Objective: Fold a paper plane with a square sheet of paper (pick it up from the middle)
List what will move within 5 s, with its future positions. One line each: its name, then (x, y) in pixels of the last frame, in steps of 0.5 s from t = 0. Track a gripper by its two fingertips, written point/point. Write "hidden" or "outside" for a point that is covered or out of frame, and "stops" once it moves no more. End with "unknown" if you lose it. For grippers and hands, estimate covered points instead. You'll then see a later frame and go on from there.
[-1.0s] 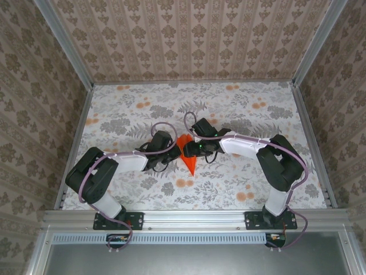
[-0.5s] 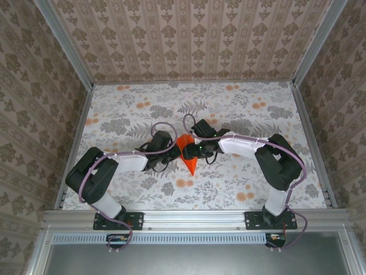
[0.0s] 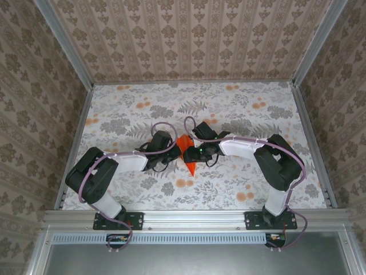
orange paper plane: (188, 152) (188, 152) (189, 152) (194, 149) (199, 142) (199, 136) (199, 129) stops
robot's left gripper: (179, 152)/(179, 152) (181, 150)/(181, 150) (181, 150)/(181, 150) (177, 152)/(182, 149) (154, 149)/(169, 141) (150, 153)/(166, 145) (149, 154)/(165, 145) (139, 148)/(156, 139) (116, 134)/(135, 125) (99, 141)/(118, 134) (105, 134)/(125, 131)
robot's right gripper: (185, 161)/(193, 160) (186, 160)/(194, 159) (189, 159)/(194, 158) (192, 159)/(193, 159) (204, 139)/(205, 139) (200, 136)/(203, 135) (201, 137)/(204, 137) (200, 133)/(205, 133) (205, 121)/(217, 122) (255, 118)/(276, 125) (256, 128)/(276, 132)

